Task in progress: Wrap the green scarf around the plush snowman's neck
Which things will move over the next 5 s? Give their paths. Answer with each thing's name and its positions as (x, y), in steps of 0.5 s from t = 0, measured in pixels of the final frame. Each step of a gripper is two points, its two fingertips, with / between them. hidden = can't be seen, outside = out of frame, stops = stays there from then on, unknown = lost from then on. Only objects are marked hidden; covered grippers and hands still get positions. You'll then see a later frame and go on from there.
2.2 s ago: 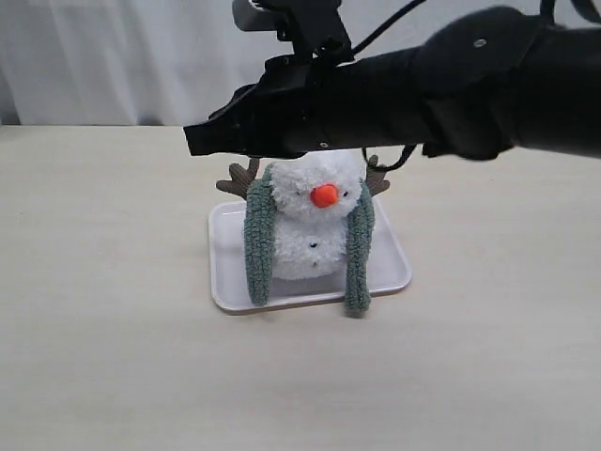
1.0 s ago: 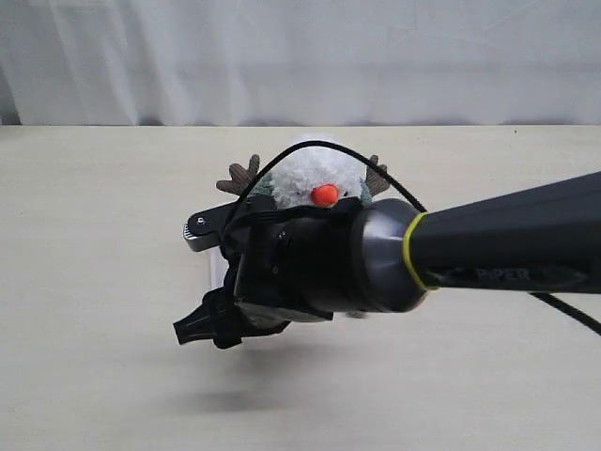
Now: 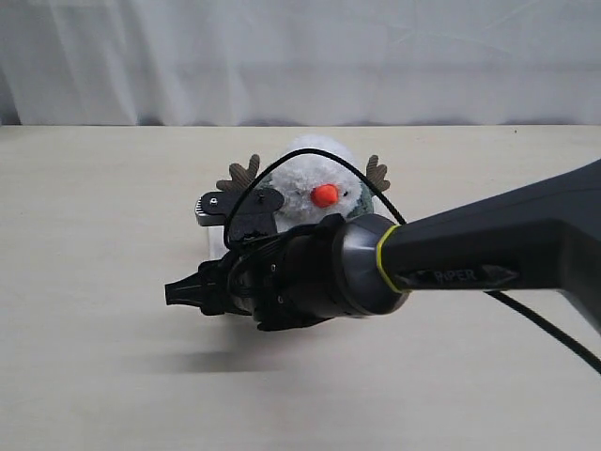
white plush snowman: (310, 209) (310, 209) (309, 210) (309, 212) (323, 219) (326, 220) stops
green scarf: (307, 238) (307, 238) (312, 239) (316, 240) (335, 250) (342, 252) (343, 252) (343, 252) (343, 252) (343, 252) (351, 256)
white rectangular tray: (308, 251) (308, 251) (308, 251) (308, 251) (318, 261) stops
robot's right gripper: (215, 286)/(260, 280) (223, 283)/(247, 279) (331, 275)/(334, 272) (365, 285)/(368, 281) (367, 308)/(370, 304) (372, 314)/(385, 298) (380, 325)/(419, 282) (394, 321)/(444, 289) (366, 280)/(414, 266) (374, 272)/(399, 265) (404, 284)/(408, 284)

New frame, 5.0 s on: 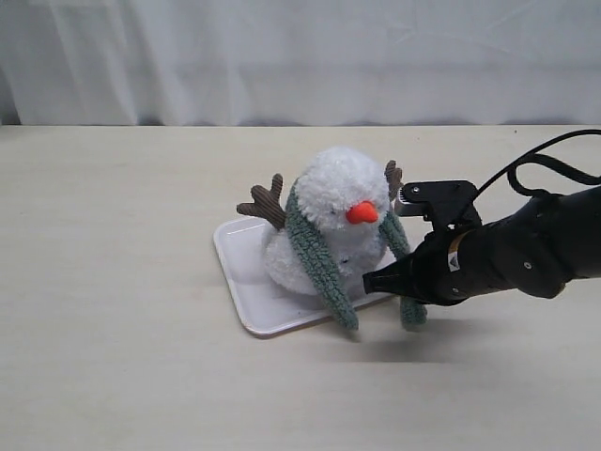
white plush snowman: (328, 222) (323, 219) (326, 222) (324, 219) (324, 219) (324, 219) (323, 218) (322, 218) (299, 214) (275, 209) (270, 209)
green scarf: (351, 256) (335, 253) (334, 256) (342, 255) (344, 256) (344, 255) (343, 254) (341, 255) (313, 253) (285, 251) (279, 251)
white rectangular tray: (320, 264) (320, 264) (320, 264) (320, 264) (320, 264) (320, 264) (320, 264) (317, 264) (297, 258) (276, 252) (272, 251)
robot's right gripper: (404, 284)/(408, 284) (369, 285)/(372, 285) (360, 292)/(373, 290) (372, 275)/(422, 262) (432, 255)/(458, 255) (441, 251)/(450, 251) (436, 257)/(444, 257) (427, 264)/(435, 264) (393, 285)/(400, 284) (381, 301)/(388, 300) (363, 281)/(395, 277)

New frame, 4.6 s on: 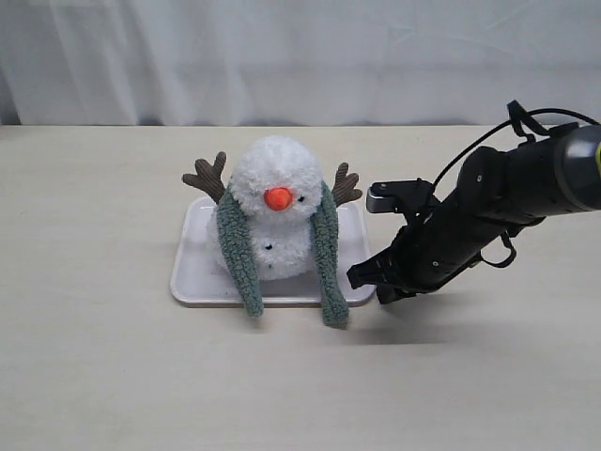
white plush snowman: (270, 209) (270, 209) (272, 214) (292, 221) (316, 229) (315, 234) stops
green scarf: (279, 251) (279, 251) (284, 255) (303, 265) (324, 275) stops
white rectangular tray: (272, 251) (272, 251) (274, 257) (292, 264) (315, 270) (314, 276) stops
robot's right gripper: (380, 297)/(388, 296) (360, 275)/(393, 273) (370, 276)/(378, 276) (385, 293)/(393, 293) (410, 300)/(419, 301) (401, 302)/(427, 303) (403, 276)/(442, 272) (473, 188)/(486, 188) outside outside outside

